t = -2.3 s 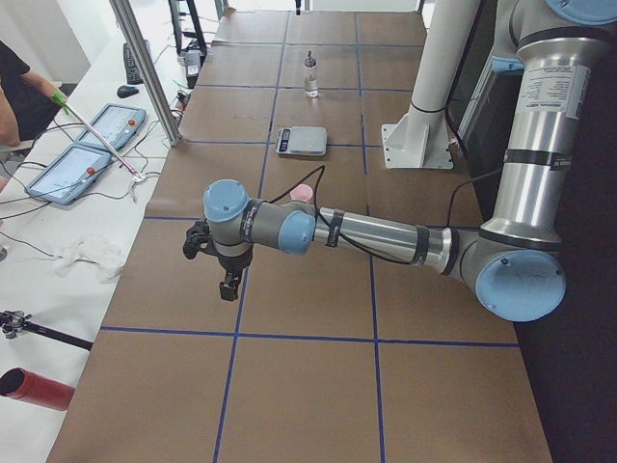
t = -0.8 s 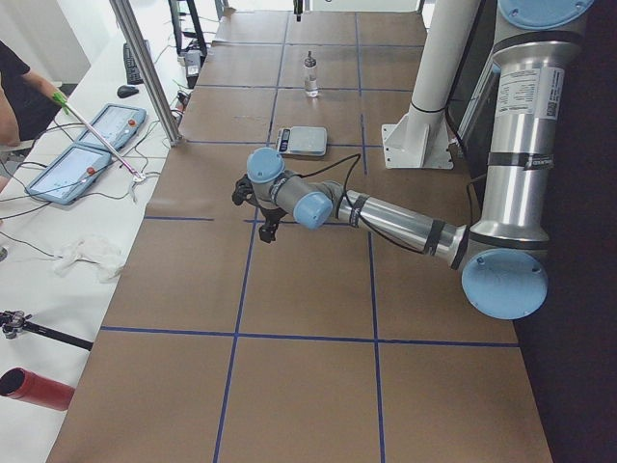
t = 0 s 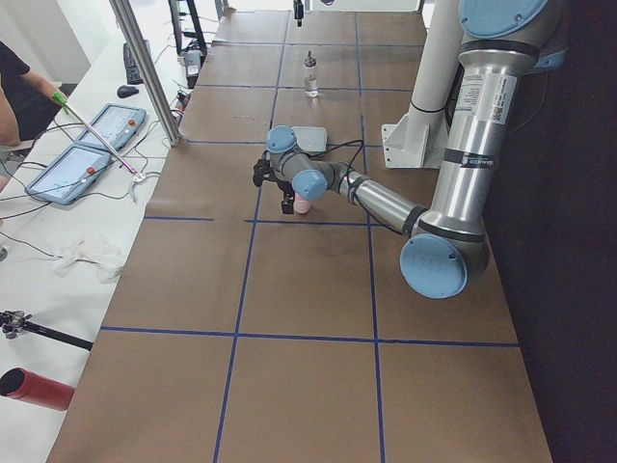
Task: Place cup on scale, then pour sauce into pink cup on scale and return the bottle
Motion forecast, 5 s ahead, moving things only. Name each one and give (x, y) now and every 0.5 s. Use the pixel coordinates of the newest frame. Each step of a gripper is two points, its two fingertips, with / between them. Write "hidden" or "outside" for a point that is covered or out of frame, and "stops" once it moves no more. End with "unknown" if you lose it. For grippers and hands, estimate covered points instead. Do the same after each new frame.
pink cup: (302, 200) (302, 200) (301, 191) (300, 167) (298, 142) (299, 131) stops
robot's left gripper: (292, 213)/(297, 192) (298, 213)/(302, 193) (303, 212)/(305, 201) (300, 186)/(300, 185) (297, 147)/(296, 146) (307, 135)/(307, 135) (307, 134)/(307, 133) (309, 132)/(309, 132) (308, 132)/(308, 131) (307, 125)/(306, 116) (301, 117)/(300, 106)
robot's right gripper: (303, 28)/(300, 22) (302, 28)/(300, 22) (303, 28)/(301, 22) (301, 27)/(299, 21) (299, 26)/(298, 20) (300, 30)/(299, 24) (301, 32)/(299, 26) (301, 32)/(299, 25) (302, 32)/(300, 26) (305, 35)/(302, 30) (312, 36)/(312, 32)

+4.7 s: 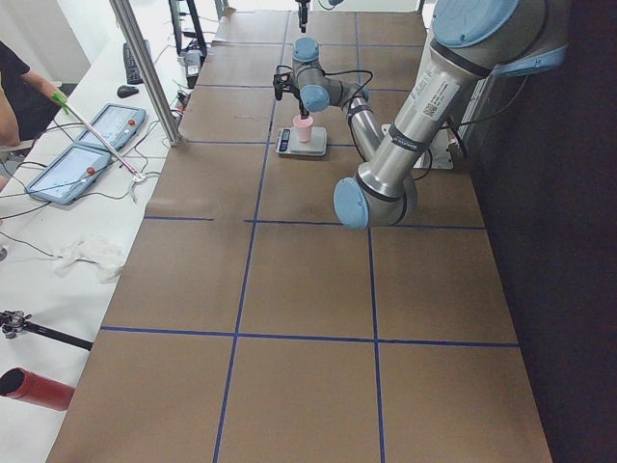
robot's left gripper: (305, 120)/(304, 110) (297, 118)/(296, 107) (286, 117)/(285, 105) (270, 138)/(272, 127) (266, 164)/(270, 152) stops
robot's right gripper: (306, 34)/(304, 30) (317, 39)/(318, 34) (334, 60)/(335, 52) (329, 72)/(332, 63) (325, 79)/(329, 70) (322, 78)/(324, 70) (323, 79)/(324, 68) (323, 81)/(324, 70) (322, 82)/(323, 70) (318, 82)/(320, 71) (316, 83)/(318, 72)

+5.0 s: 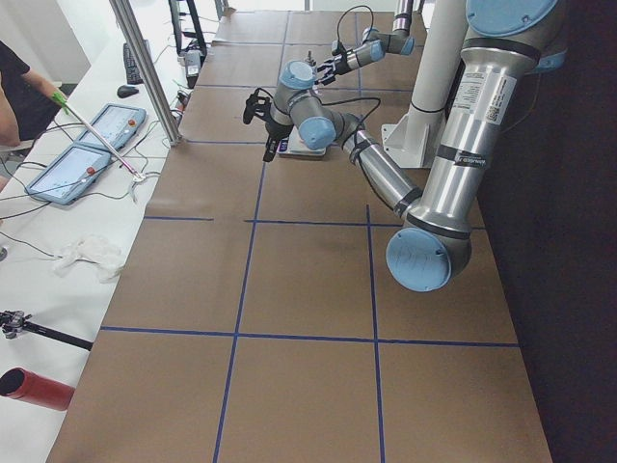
robot's right gripper: (316, 83)/(318, 72) (313, 84)/(315, 73) (312, 87)/(313, 75) (310, 88)/(312, 76) (309, 87)/(310, 78) (307, 83)/(307, 75) (303, 89)/(303, 80) (300, 96)/(298, 84) (298, 98)/(295, 84) (296, 94)/(292, 79) (295, 91)/(291, 77)

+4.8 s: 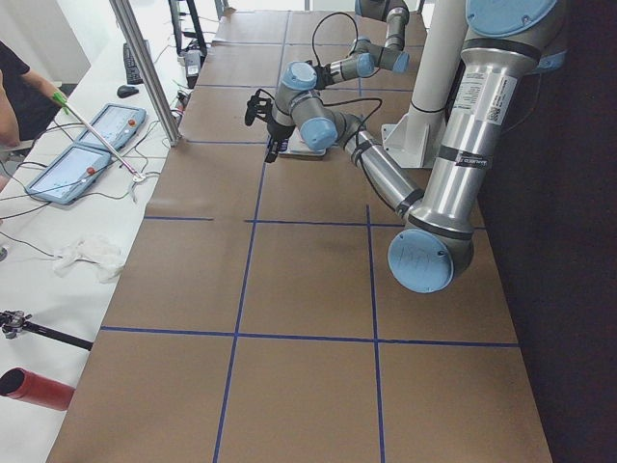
robot's left gripper: (269, 162)/(273, 148) (273, 156)/(277, 142) (278, 150)/(282, 136) stops

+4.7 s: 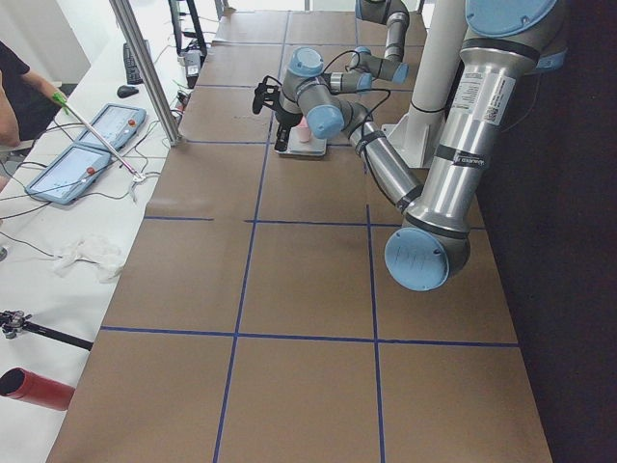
robot's left gripper: (278, 150)/(282, 136) (279, 149)/(282, 135) (279, 149)/(283, 135) (279, 148)/(283, 134) (280, 147)/(284, 133) (280, 149)/(284, 135) (265, 180)/(272, 167) (248, 210)/(257, 197) stops
robot's right gripper: (292, 88)/(288, 77) (291, 89)/(288, 76) (294, 96)/(291, 81) (295, 102)/(295, 89) (295, 90)/(297, 81) (297, 80)/(300, 72) (299, 79)/(303, 72) (300, 81)/(304, 74) (300, 83)/(305, 76) stops

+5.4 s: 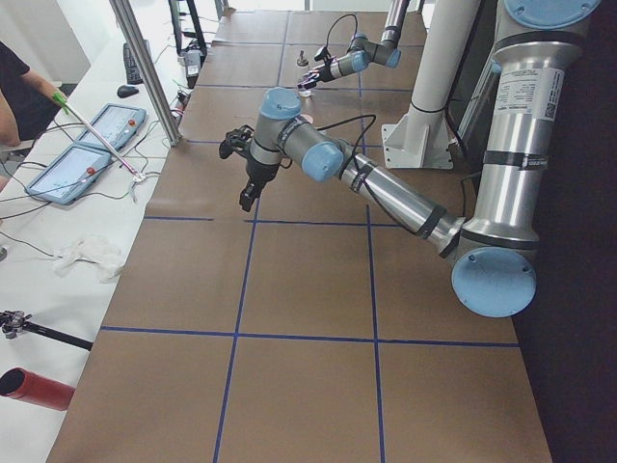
robot's left gripper: (247, 210)/(256, 197) (247, 210)/(256, 197) (247, 210)/(256, 197) (248, 209)/(257, 196) (247, 226)/(257, 212) (244, 258)/(255, 239) (254, 296)/(265, 266) (253, 315)/(262, 283) (259, 327)/(264, 293) (257, 326)/(261, 292) (261, 330)/(264, 295)
robot's right gripper: (301, 87)/(306, 79) (302, 88)/(308, 78) (311, 88)/(316, 78) (331, 85)/(333, 75) (337, 75)/(339, 64) (334, 66)/(334, 54) (324, 41)/(321, 30) (307, 15)/(303, 5) (308, 12)/(305, 2) (311, 16)/(309, 8) (315, 15)/(314, 9)

